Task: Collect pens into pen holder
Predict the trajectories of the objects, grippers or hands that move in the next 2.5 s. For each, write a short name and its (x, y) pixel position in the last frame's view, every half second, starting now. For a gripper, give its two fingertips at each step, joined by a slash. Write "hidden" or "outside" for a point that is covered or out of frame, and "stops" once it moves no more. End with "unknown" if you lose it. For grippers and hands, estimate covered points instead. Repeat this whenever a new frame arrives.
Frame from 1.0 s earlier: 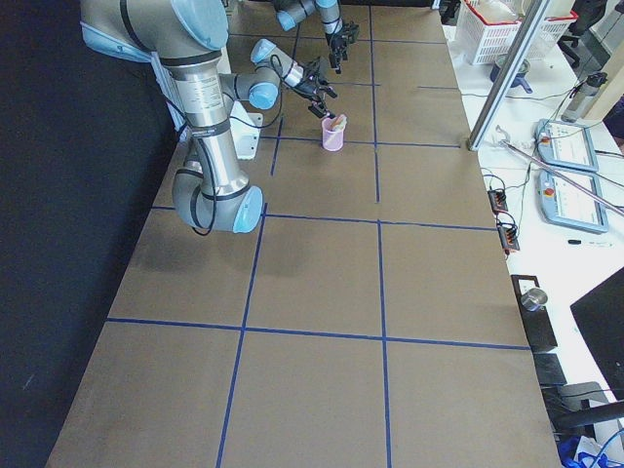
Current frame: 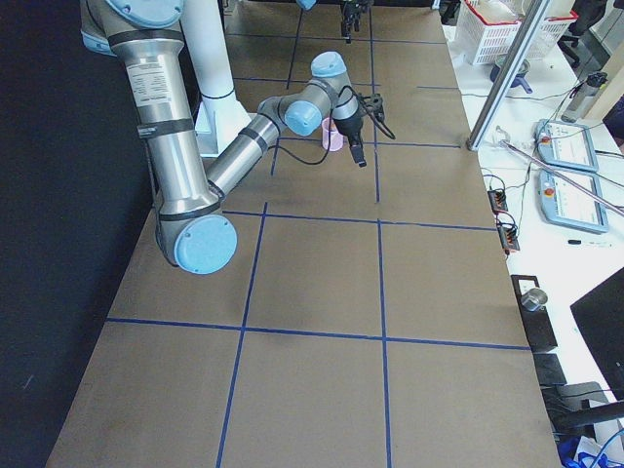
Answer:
robot's left gripper: (359, 25)/(351, 35) (356, 4)/(349, 13) outside outside outside/(342, 2) outside/(344, 5)
robot's right gripper: (363, 166)/(368, 187) (363, 231)/(370, 259) (350, 295)/(357, 330) (338, 304)/(343, 340) (332, 304)/(337, 340) (318, 298)/(321, 333)

